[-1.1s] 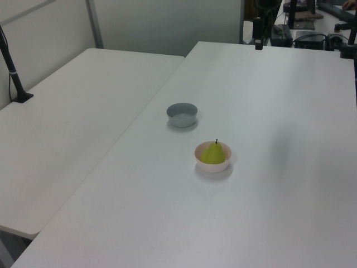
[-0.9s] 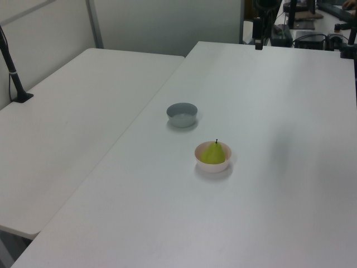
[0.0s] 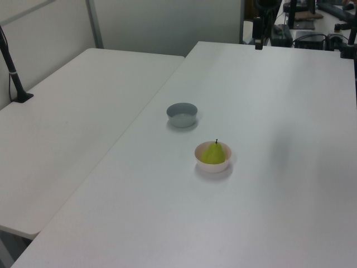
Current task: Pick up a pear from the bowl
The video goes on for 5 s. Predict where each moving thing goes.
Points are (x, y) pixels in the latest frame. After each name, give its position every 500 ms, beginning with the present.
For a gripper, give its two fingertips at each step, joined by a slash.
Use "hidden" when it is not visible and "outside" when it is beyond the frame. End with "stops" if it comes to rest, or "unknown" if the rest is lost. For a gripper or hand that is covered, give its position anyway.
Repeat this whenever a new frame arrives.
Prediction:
gripper: (267, 38)/(259, 49) (267, 38)/(259, 50) (261, 44)/(255, 57) (243, 75)/(240, 89) (226, 113)/(224, 129) (219, 129)/(217, 146) (217, 138)/(215, 156) (216, 144)/(215, 160) (216, 147)/(215, 163) (215, 149)/(213, 166) (214, 151)/(213, 166)

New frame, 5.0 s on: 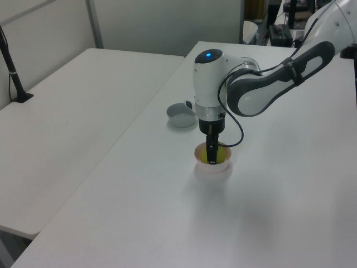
green pear: (213, 154) (213, 149) (215, 130) (222, 98) (235, 81) (237, 90) (236, 104) stops
gripper: (214, 151)/(213, 166) (213, 147)/(212, 162) (216, 129)/(215, 144) (223, 97)/(220, 110) (239, 75)/(237, 85) (239, 97)/(237, 108) (238, 102)/(236, 113) (236, 91)/(233, 104) (247, 49)/(243, 62) (263, 35)/(257, 48) (264, 38)/(258, 50)

